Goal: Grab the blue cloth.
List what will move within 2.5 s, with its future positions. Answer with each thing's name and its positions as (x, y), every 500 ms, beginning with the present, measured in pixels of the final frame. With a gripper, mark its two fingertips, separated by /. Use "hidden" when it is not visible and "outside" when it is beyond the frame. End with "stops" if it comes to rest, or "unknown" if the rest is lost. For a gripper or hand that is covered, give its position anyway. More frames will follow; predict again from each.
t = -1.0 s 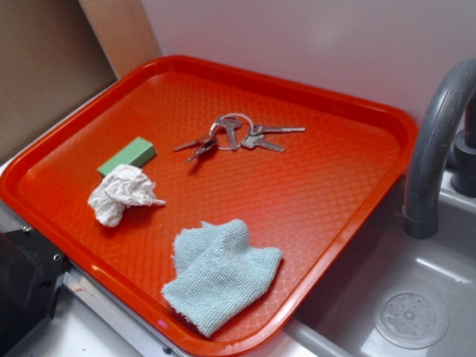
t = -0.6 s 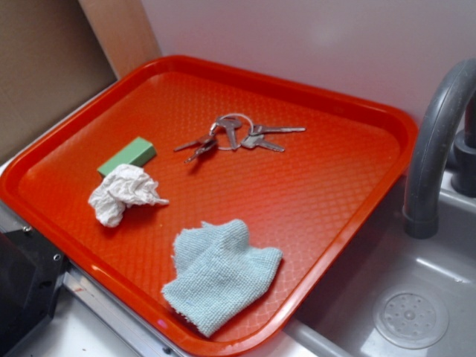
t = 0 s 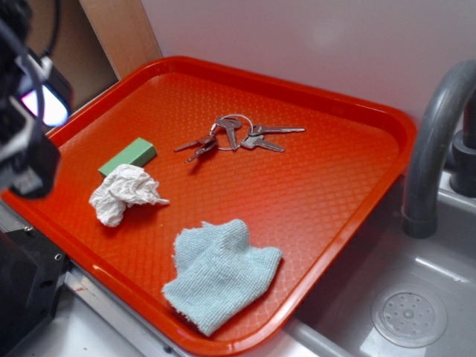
light blue cloth: (221, 273) (221, 273) (221, 273) (221, 273) (226, 270) (210, 239)
black robot gripper: (59, 123)/(42, 192) (80, 143)/(60, 217) (85, 147)/(63, 222) (167, 216)/(157, 291) (210, 255)/(208, 305) (200, 238)/(201, 265)

